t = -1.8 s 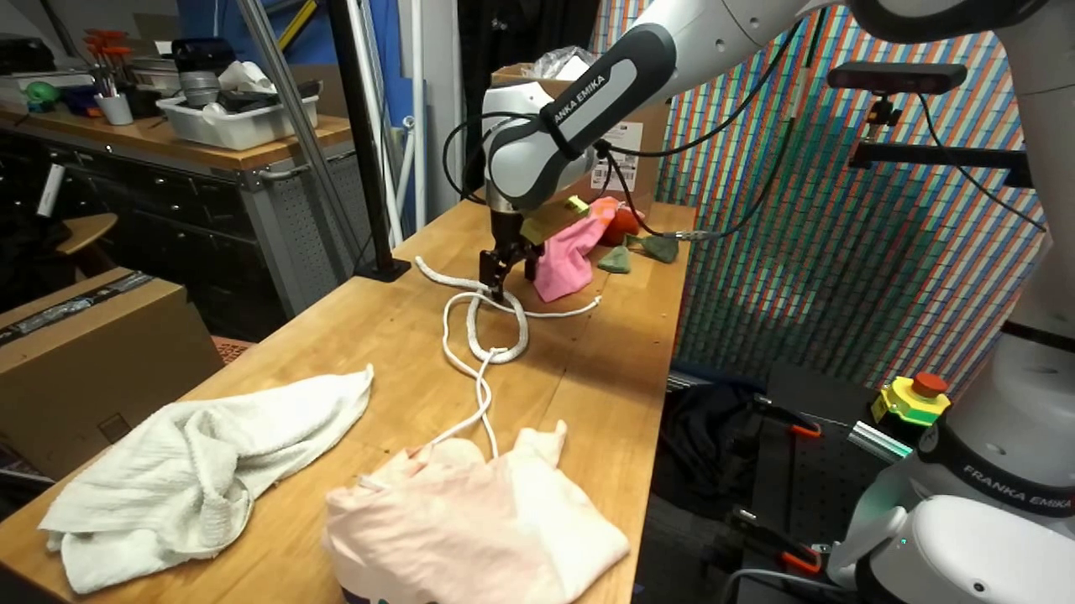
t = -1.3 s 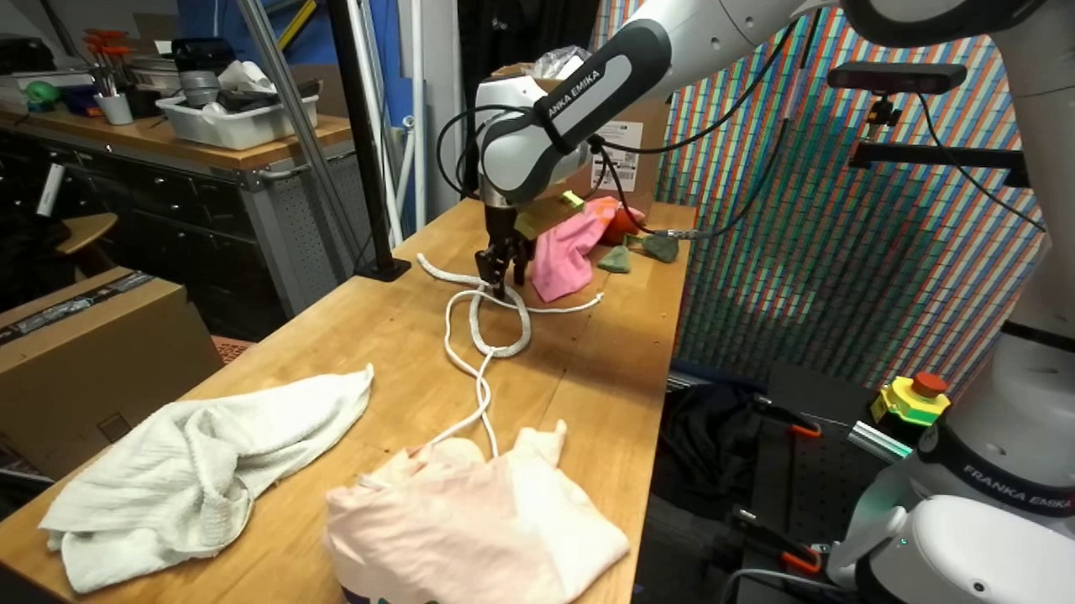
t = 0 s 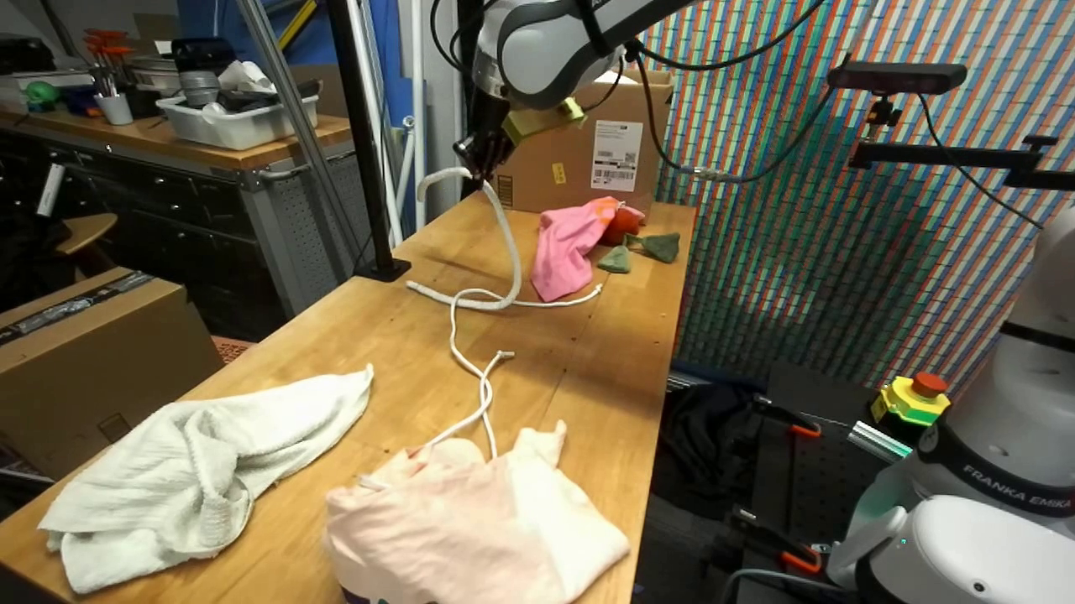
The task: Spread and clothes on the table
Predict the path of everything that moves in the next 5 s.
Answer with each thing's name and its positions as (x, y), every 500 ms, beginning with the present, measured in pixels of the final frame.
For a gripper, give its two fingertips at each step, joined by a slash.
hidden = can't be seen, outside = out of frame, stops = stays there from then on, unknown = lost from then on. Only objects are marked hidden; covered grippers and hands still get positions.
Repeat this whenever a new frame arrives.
thick white rope: (487, 247) (473, 211) (480, 158) (492, 120) (490, 124) (481, 149) (475, 179) (471, 211) (467, 240) stops
gripper: (482, 184)/(477, 186) (477, 118)/(472, 118) (488, 53)/(483, 53) outside outside (485, 28)/(479, 26) (474, 80)/(468, 79) (480, 132)/(475, 132) (492, 173)/(487, 174) (508, 192)/(503, 193) (509, 186)/(504, 187)

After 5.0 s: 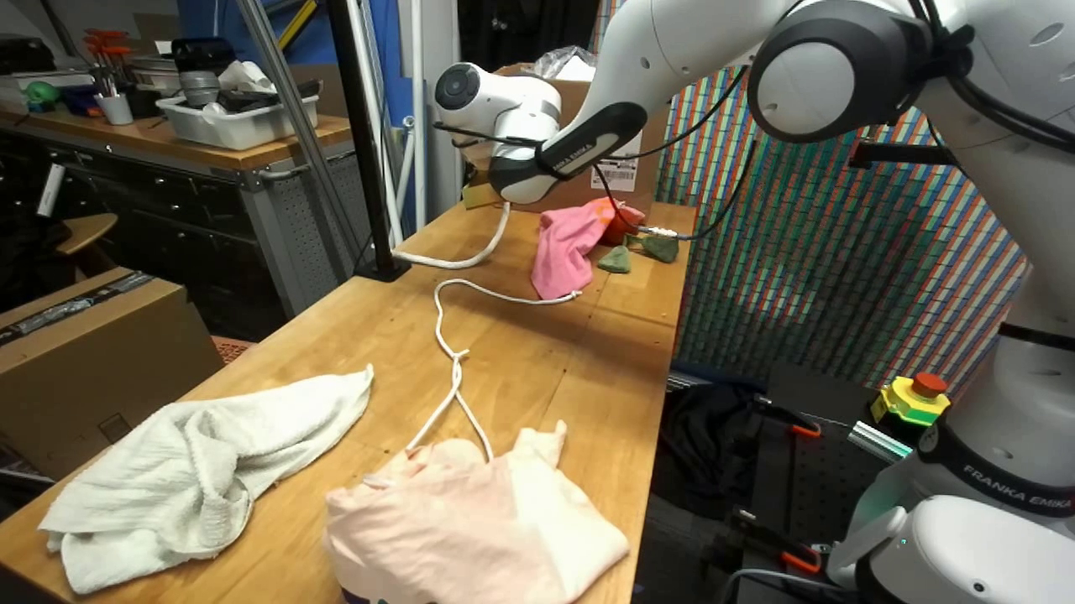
bright pink cloth: (569, 248) (569, 248) (569, 248) (569, 248) (569, 248) (569, 248) (569, 248) (569, 248) (564, 252) (558, 257) (552, 261)
gripper: (509, 186)/(504, 187) (510, 183)/(499, 186) (522, 177)/(491, 189) (505, 184)/(469, 203) (516, 198)/(481, 220) (551, 216)/(519, 238) (575, 238)/(544, 258) (580, 252)/(551, 271) (576, 268)/(557, 280) (562, 281)/(560, 282) (537, 297)/(535, 299)

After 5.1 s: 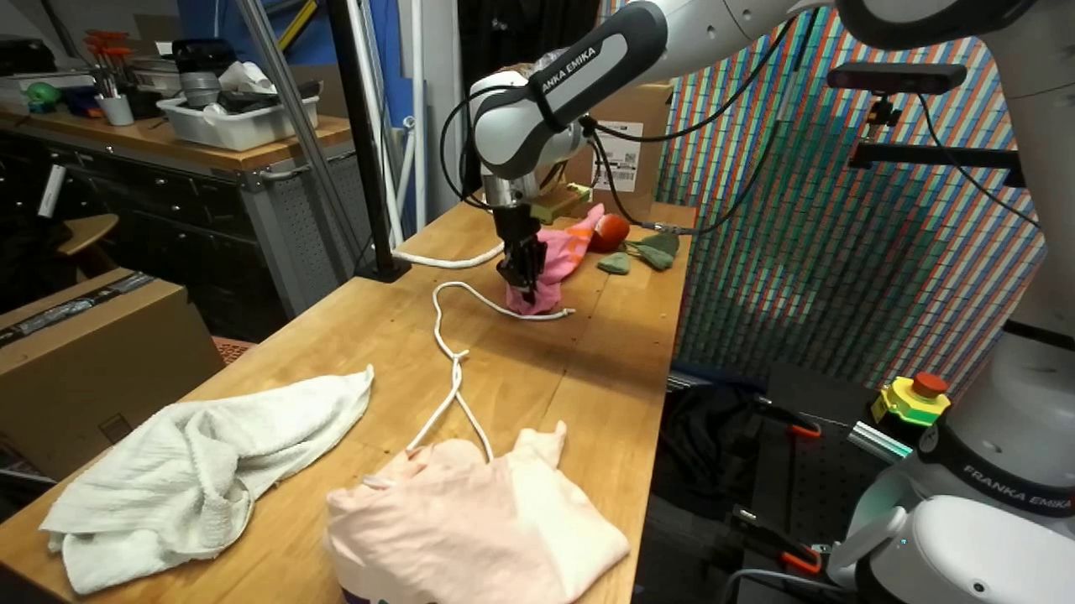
thin white rope: (460, 366) (458, 372) (451, 378) (445, 379) stops
bright pink cloth: (551, 262) (530, 276) (510, 286) (490, 291) (486, 288) (496, 276) (505, 263) (528, 260) (550, 261) (558, 293) (567, 302)
gripper: (534, 300)/(532, 302) (513, 318)/(511, 320) (476, 325)/(475, 327) (439, 319)/(437, 321) (426, 313)/(424, 314) (450, 259)/(449, 259) (503, 216)/(502, 217) (545, 182)/(544, 182) (579, 160)/(578, 159) (587, 199)/(586, 200) (593, 221)/(592, 222)

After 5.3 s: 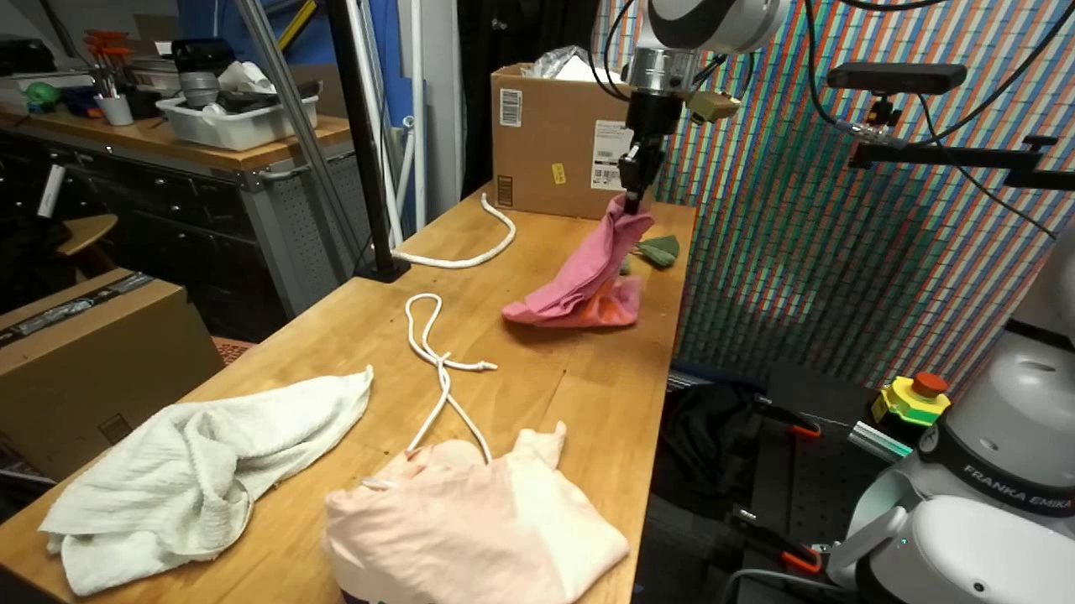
gripper: (633, 211)/(632, 212) (652, 225)/(651, 226) (624, 248)/(624, 249) (600, 267)/(600, 268) (594, 279)/(594, 280) (585, 271)/(583, 277) (585, 229)/(581, 243) (582, 215)/(581, 230) (554, 221)/(555, 237) (510, 237)/(510, 259) (478, 281)/(474, 313)

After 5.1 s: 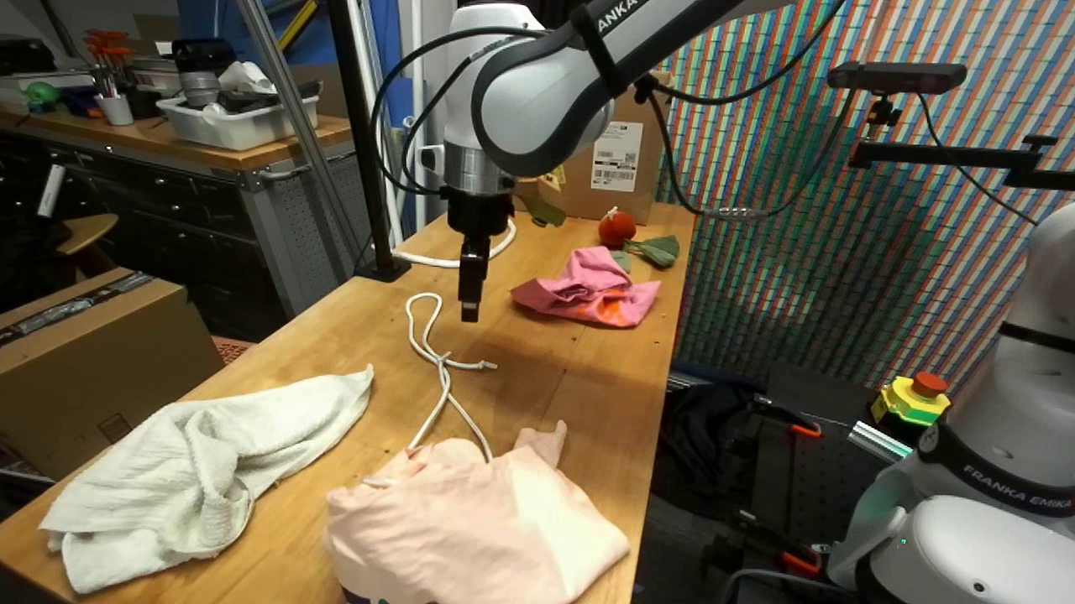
thin white rope: (440, 377) (440, 377) (440, 377) (440, 377) (440, 377) (440, 377) (438, 377) (435, 374) (431, 365) (430, 353) (432, 342)
gripper: (476, 287)/(471, 319) (468, 314)/(458, 351) (466, 341)/(457, 385) (460, 358)/(452, 406) (465, 364)/(458, 412) (462, 362)/(455, 410) (455, 368)/(451, 395) (454, 357)/(453, 360) (458, 329)/(457, 333) (458, 306)/(456, 310) (454, 279)/(452, 281)

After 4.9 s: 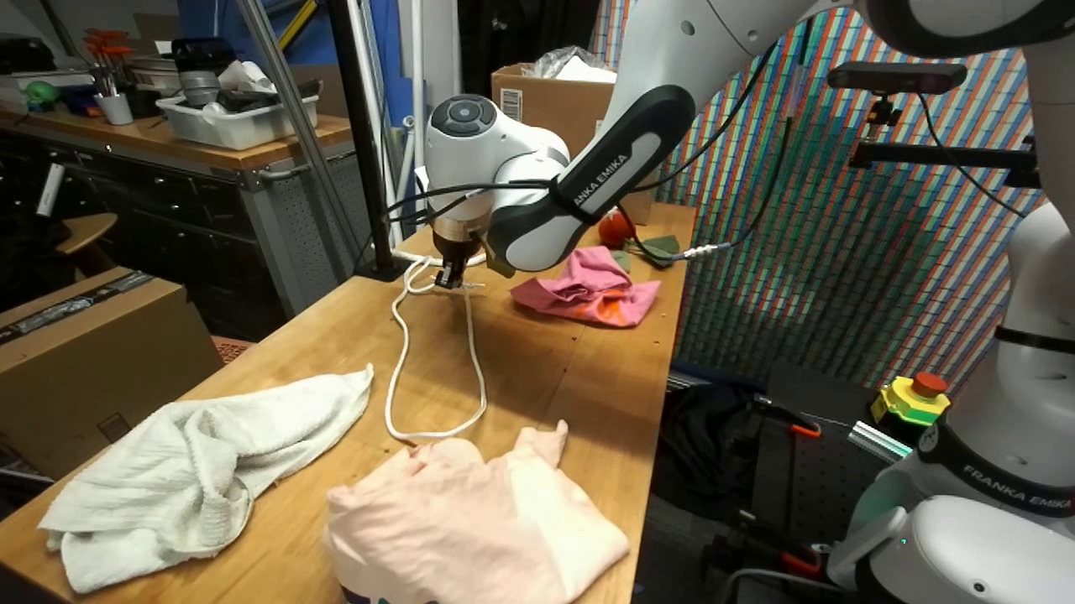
thin white rope: (432, 344) (432, 328) (434, 297) (436, 263) (438, 228) (438, 236) (434, 263) (433, 289) (432, 305) (432, 308) (429, 321)
gripper: (456, 282)/(455, 284) (436, 243)/(434, 245) (434, 182)/(432, 184) (439, 125)/(436, 127) (437, 87)/(435, 88) (423, 115)/(420, 117) (412, 180)/(410, 183) (411, 251)/(409, 253) (387, 298)/(384, 300) (381, 309)/(379, 312) (389, 309)/(387, 311)

